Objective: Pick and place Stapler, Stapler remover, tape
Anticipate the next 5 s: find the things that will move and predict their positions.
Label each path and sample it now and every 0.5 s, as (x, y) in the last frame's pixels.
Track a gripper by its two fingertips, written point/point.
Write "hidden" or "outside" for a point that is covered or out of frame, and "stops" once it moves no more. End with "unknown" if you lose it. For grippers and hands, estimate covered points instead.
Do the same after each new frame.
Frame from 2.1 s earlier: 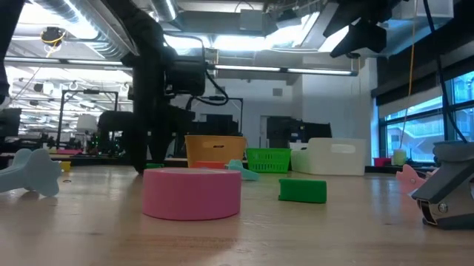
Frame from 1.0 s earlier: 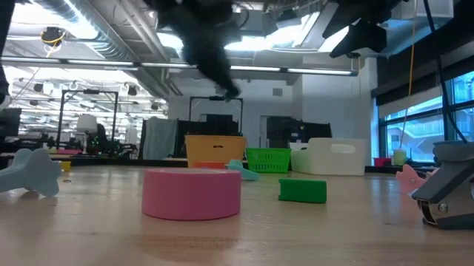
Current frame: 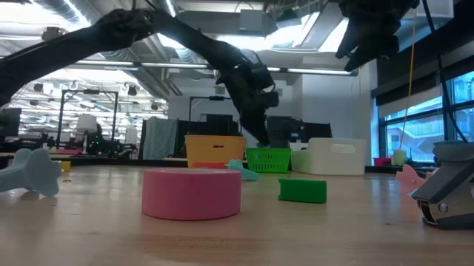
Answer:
robot's left gripper: (266, 144)/(266, 144) (268, 153)/(269, 152) (264, 153)/(269, 152) (251, 76)/(254, 62) (195, 41)/(197, 19) (157, 37)/(158, 14) (158, 41)/(160, 21) (126, 87)/(130, 66) (55, 113)/(67, 92) (21, 146)/(36, 116) outside/(14, 146)
robot's right gripper: (338, 58)/(346, 71) (338, 59)/(346, 71) (338, 59)/(346, 71) (335, 56)/(344, 69) (336, 53)/(335, 72) (292, 108)/(286, 116) (270, 158)/(268, 160) (292, 141)/(292, 147) (295, 129)/(297, 133) stops

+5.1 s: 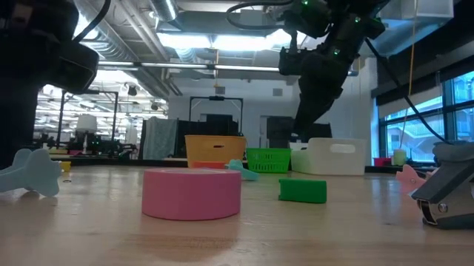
light blue staple remover: (28, 173) (41, 173) (105, 109) hidden hidden hidden hidden hidden hidden hidden hidden
robot's left gripper: (1, 167)/(13, 148) (44, 155)/(44, 155) (100, 103)/(100, 103) (189, 105)/(189, 105) (217, 124)/(217, 124) (215, 152)/(215, 152) (211, 146)/(215, 144) (191, 98)/(195, 91) (144, 76)/(150, 64) (132, 94)/(139, 86) (144, 89)/(150, 82)
robot's right gripper: (296, 130)/(297, 133) (296, 130)/(297, 133) (296, 130)/(297, 133) (323, 125)/(328, 127) (341, 117)/(349, 123) (341, 118)/(349, 123) (341, 118)/(349, 123) (342, 119)/(350, 123) (337, 115)/(345, 121) (425, 100)/(427, 120) outside

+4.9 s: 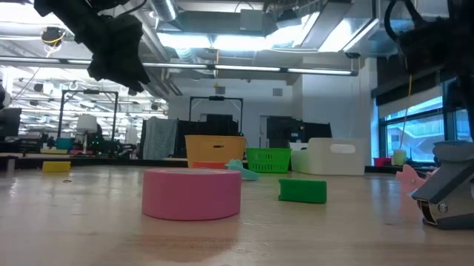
purple tape roll: hidden hidden hidden (420, 88) (338, 104) hidden hidden hidden (315, 147) (317, 148) hidden
white plastic bin: (329, 156) (329, 156) (329, 156) (329, 156) (329, 156) (329, 156) (329, 156) (329, 156) (323, 156) stops
robot's left gripper: (142, 91)/(148, 84) (145, 88)/(151, 81) (145, 88)/(152, 80) (147, 87)/(154, 80) stops
robot's right gripper: outside outside outside (382, 92)/(383, 94) (336, 109)/(338, 109) (327, 143)/(328, 144) (319, 159)/(320, 159) (315, 153)/(316, 153) (306, 151)/(306, 151) (311, 152)/(312, 152) (307, 161)/(308, 161)

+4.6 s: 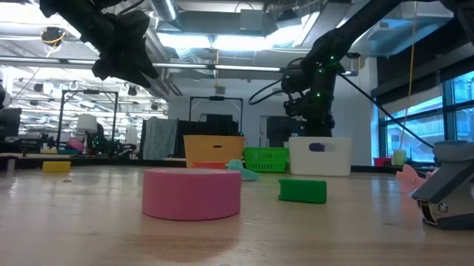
small yellow block: (56, 166) (56, 166) (56, 166) (56, 166) (56, 166) (56, 166) (54, 166) (106, 147) (198, 109) (250, 122) hidden
robot's left gripper: (150, 86)/(156, 79) (149, 87)/(156, 79) (149, 87)/(156, 79) (139, 94)/(145, 87) (74, 125)/(81, 123) (53, 150)/(54, 152) (52, 166)/(53, 170) (70, 161)/(71, 161) (217, 91)/(218, 90) (252, 121)/(253, 120) (256, 150)/(256, 150)
robot's right gripper: (310, 152)/(311, 152) (305, 161)/(307, 161) (298, 120)/(305, 123) (309, 40)/(310, 55) (302, 40)/(305, 53) (303, 41)/(306, 53) (305, 43)/(307, 55) (309, 46)/(312, 58) (341, 57)/(348, 61) (370, 47)/(380, 51) (371, 46)/(381, 50)

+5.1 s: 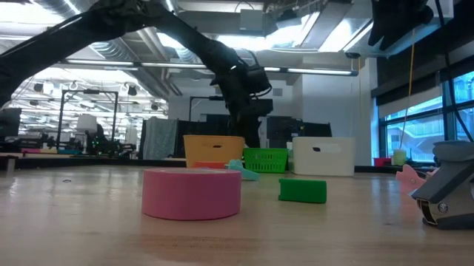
teal staple remover: (241, 171) (241, 171) (241, 171) (241, 171) (241, 171) (241, 171) (236, 170) (238, 148) (241, 121) (232, 130) hidden
robot's left gripper: (256, 151)/(257, 151) (255, 155)/(257, 155) (254, 137)/(260, 132) (245, 141)/(243, 131) (235, 157)/(232, 149) (235, 162)/(234, 153) (226, 175)/(225, 169) (218, 158)/(218, 157) (245, 117)/(245, 117) (221, 135)/(222, 134) (224, 152)/(224, 152)

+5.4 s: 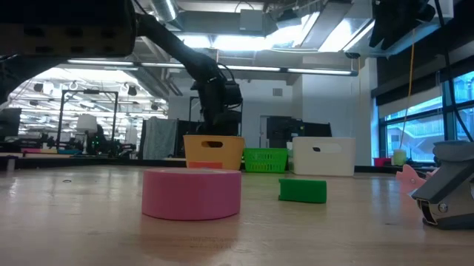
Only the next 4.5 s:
robot's left gripper: (220, 155)/(224, 154) (232, 107)/(237, 99) (222, 14)/outside (165, 18)/outside (156, 35)/(151, 16) (159, 39)/(155, 22) (161, 44)/(159, 31) (166, 93)/(168, 84) (190, 147)/(198, 143) (194, 172)/(203, 170)
robot's right gripper: (371, 48)/(383, 50) (373, 48)/(384, 50) (372, 48)/(383, 50) (373, 48)/(383, 51) (379, 28)/(379, 45) (406, 94)/(416, 109) (367, 60)/(365, 94) (321, 84)/(330, 99) (326, 78)/(335, 91) (327, 79)/(335, 92)

